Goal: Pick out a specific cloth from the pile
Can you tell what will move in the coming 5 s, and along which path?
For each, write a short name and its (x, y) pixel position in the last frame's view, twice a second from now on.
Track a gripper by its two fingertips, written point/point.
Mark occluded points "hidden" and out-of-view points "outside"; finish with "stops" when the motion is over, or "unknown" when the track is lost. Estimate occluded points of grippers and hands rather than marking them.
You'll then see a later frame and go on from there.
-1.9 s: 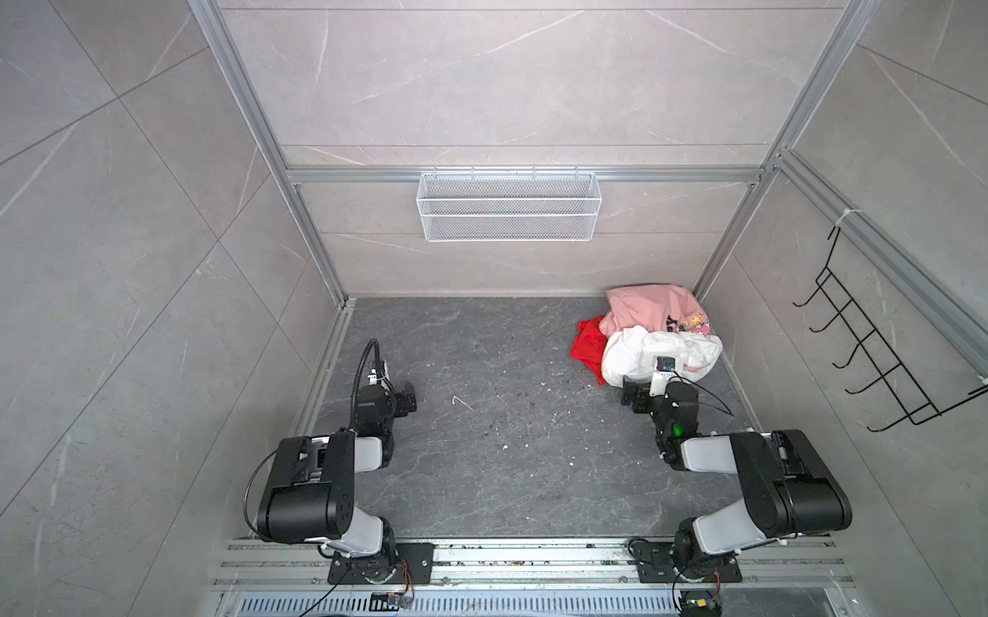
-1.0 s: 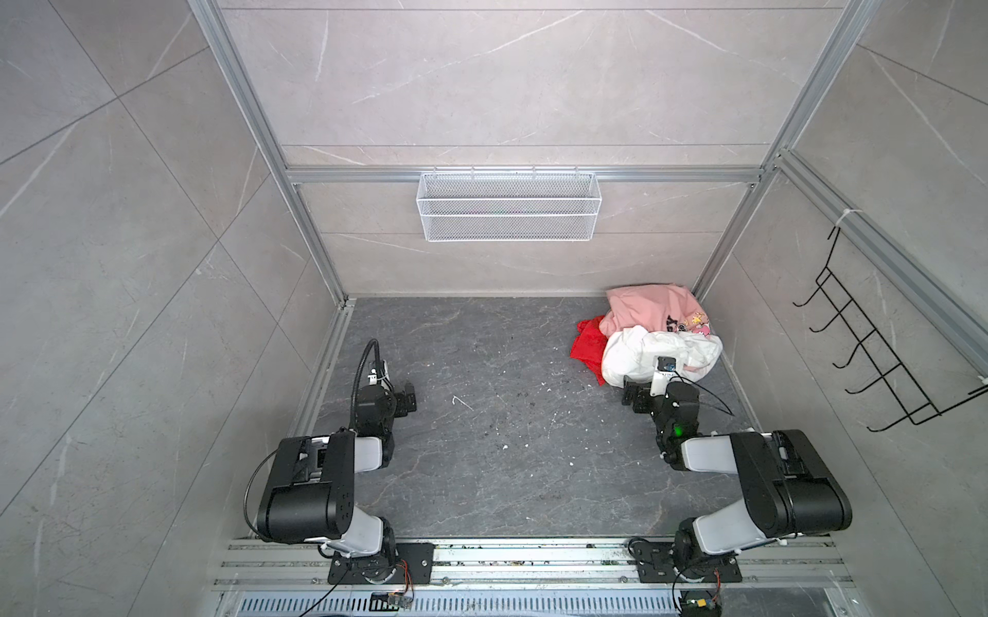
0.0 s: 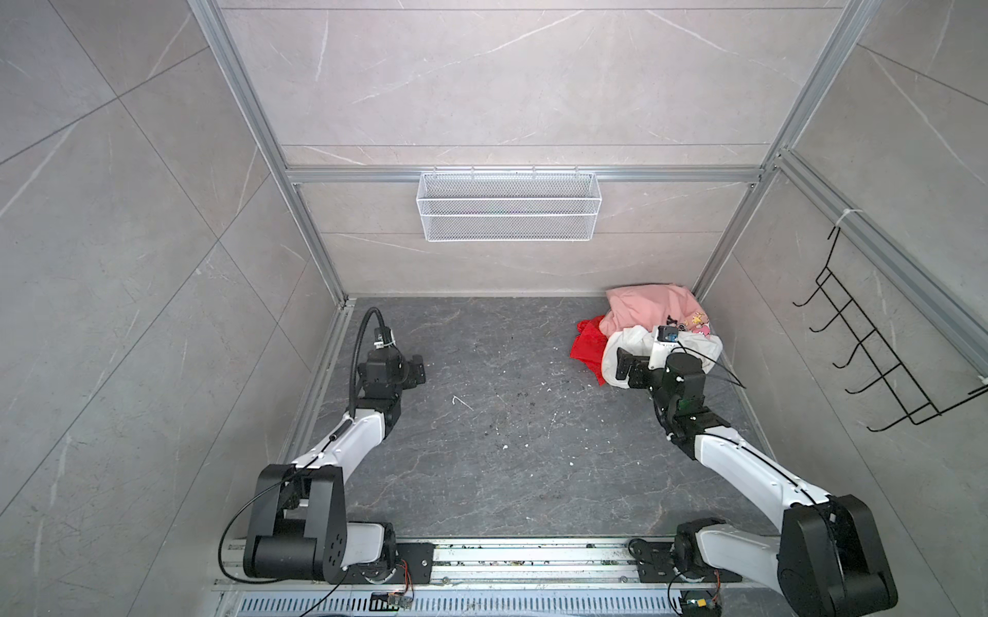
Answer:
robot's left gripper: (375, 365)/(413, 358) (464, 342)/(494, 342) (514, 348)/(536, 345) (546, 356)/(561, 352) (565, 352)/(576, 347) (573, 351)/(580, 347) (577, 350)/(581, 348) (579, 351)/(580, 351) (580, 342)/(581, 341) (583, 336)/(583, 336) (588, 325)/(588, 325)
robot's right gripper: (619, 350)/(658, 352) (605, 342)/(639, 347) (595, 349)/(626, 357) (591, 351)/(621, 360) (589, 353)/(619, 362) (590, 353)/(620, 362) (591, 353)/(621, 362) (592, 351)/(623, 361) (597, 345)/(628, 355) (601, 344)/(633, 354) (608, 342)/(641, 353)

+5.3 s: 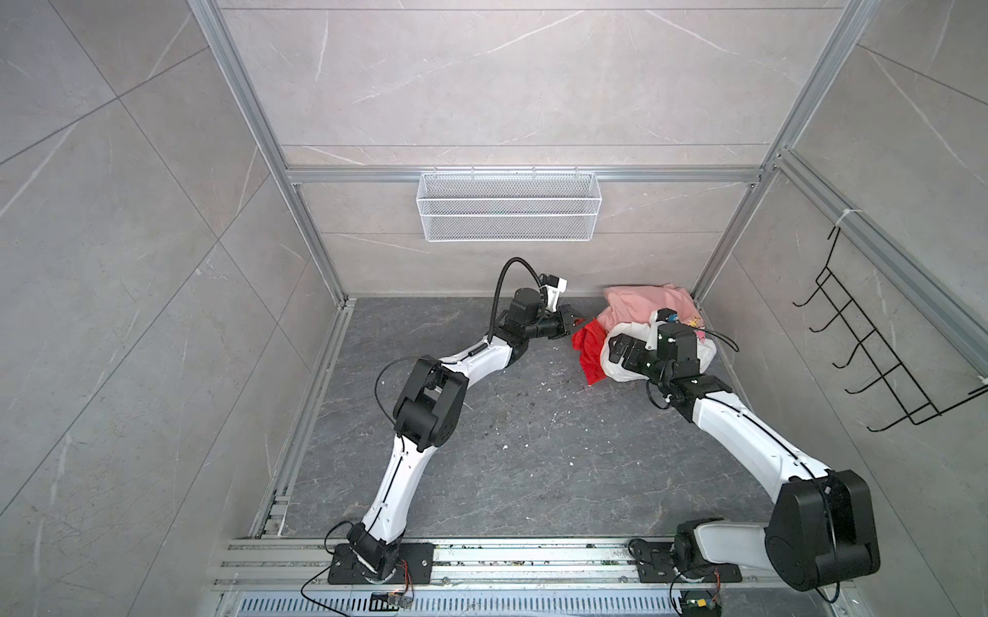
red cloth: (594, 350) (593, 348) (587, 344) (577, 342) (574, 342) (566, 340) (565, 335) (562, 332) (552, 334) (546, 339) (544, 339)
robot's left gripper: (591, 318)/(592, 317) (597, 307)/(598, 307) (601, 292)/(601, 292) (599, 288)/(599, 288) (582, 290)/(582, 289) (579, 289)/(580, 289) (570, 279)/(570, 279) (563, 271)/(564, 271) (557, 269)/(557, 269) (556, 272)/(557, 272) (549, 275)/(550, 275)
robot's right gripper: (611, 341)/(644, 352) (614, 339)/(648, 351) (615, 339)/(649, 351) (617, 338)/(652, 350) (613, 343)/(647, 344) (584, 356)/(610, 334) (583, 352)/(606, 329) (582, 352)/(605, 327) (580, 354)/(602, 327) (558, 351)/(574, 324) (557, 344)/(562, 334)

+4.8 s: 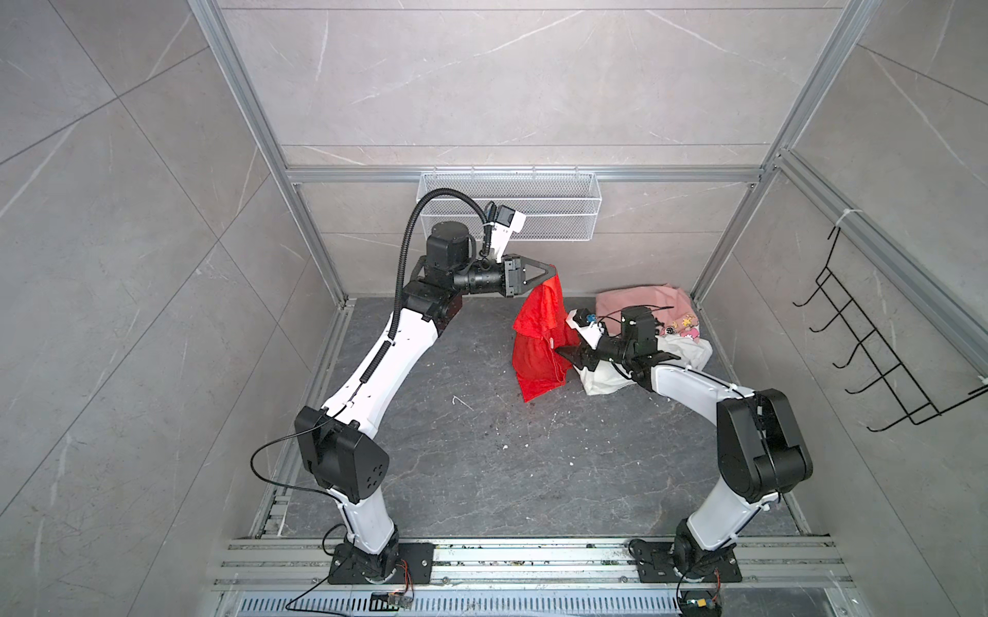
red cloth: (545, 339) (542, 339) (532, 337) (526, 348) (527, 367) (537, 379) (546, 394) (543, 409) (539, 421) (543, 440) (541, 443)
robot's left gripper: (553, 271)/(554, 271) (539, 272)/(540, 272) (514, 254)/(515, 254) (502, 256)/(503, 256) (492, 269)/(493, 269) (502, 281)/(503, 281) (508, 300)/(509, 300) (501, 325)/(502, 325) (493, 355)/(494, 355) (489, 395)/(489, 395) (482, 427)/(483, 427)
robot's right gripper: (555, 349)/(566, 330) (557, 337)/(560, 332) (554, 322)/(555, 320) (549, 324)/(550, 322) (550, 338)/(551, 336) (577, 347)/(578, 344) (596, 360)/(598, 358) (580, 380)/(582, 377) (566, 396)/(567, 394) (569, 420)/(570, 419) (578, 439)/(580, 438)

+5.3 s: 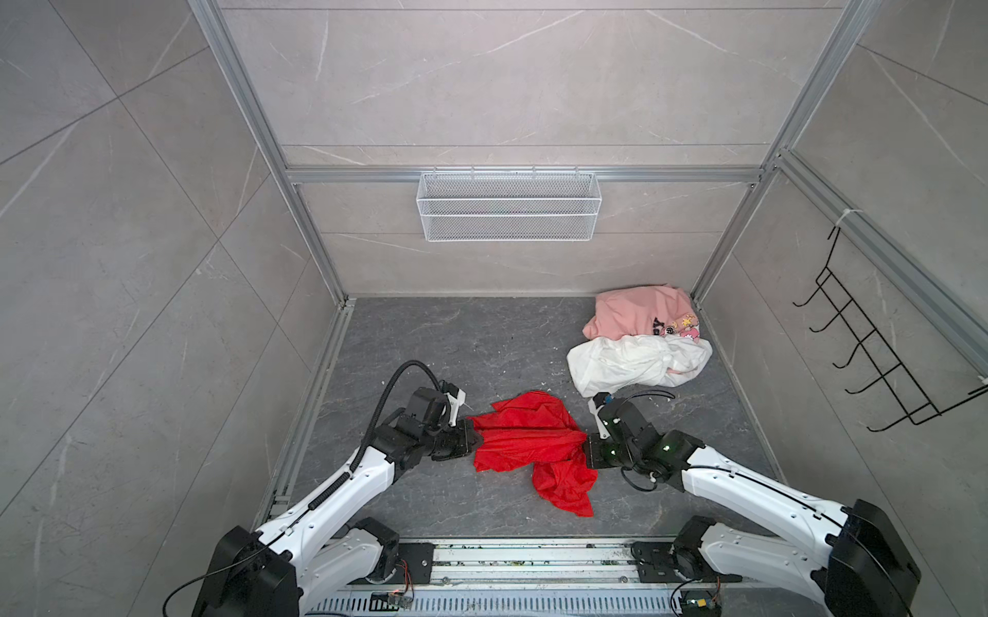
robot's left gripper: (480, 441)/(481, 441) (478, 451)/(479, 450) (462, 430)/(487, 425) (409, 389)/(444, 385) (373, 401)/(407, 396) (375, 384)/(407, 380) (369, 388)/(406, 382) stops
robot's right gripper: (584, 448)/(586, 448) (586, 456)/(594, 456) (583, 430)/(613, 429) (606, 399)/(645, 395) (630, 380)/(671, 381) (631, 385)/(669, 388) (632, 375)/(669, 379) stops

